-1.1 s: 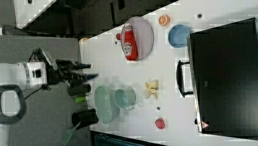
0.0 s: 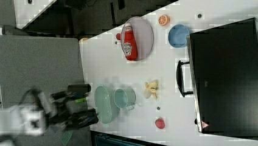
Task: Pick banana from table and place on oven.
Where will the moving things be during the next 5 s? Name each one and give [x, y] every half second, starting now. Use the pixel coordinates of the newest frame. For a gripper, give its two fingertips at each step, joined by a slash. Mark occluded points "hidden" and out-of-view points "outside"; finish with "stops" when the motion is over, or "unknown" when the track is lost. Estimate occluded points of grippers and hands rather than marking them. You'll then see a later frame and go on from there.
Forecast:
peeled plush banana: [151, 90] [151, 90] [151, 90] [151, 89] [145, 85] [140, 82] [121, 78] [90, 76] [129, 76] [186, 76] [212, 78]
black robot gripper: [87, 95]/[98, 115] [112, 87]/[122, 103] [133, 83]/[143, 95] [145, 88]/[154, 99] [141, 86]/[149, 94] [137, 84]/[145, 89] [118, 81]/[127, 85] [88, 79]/[99, 85] [126, 81]/[137, 87] [181, 83]/[192, 89] [193, 83]/[206, 90]

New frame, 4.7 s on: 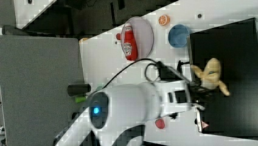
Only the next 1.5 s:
peeled plush banana: [211, 76] [213, 79] [215, 82] [217, 85]
black robot gripper: [205, 84]/[216, 90] [184, 82]/[199, 91] [163, 81]/[182, 92] [142, 79]/[165, 93]

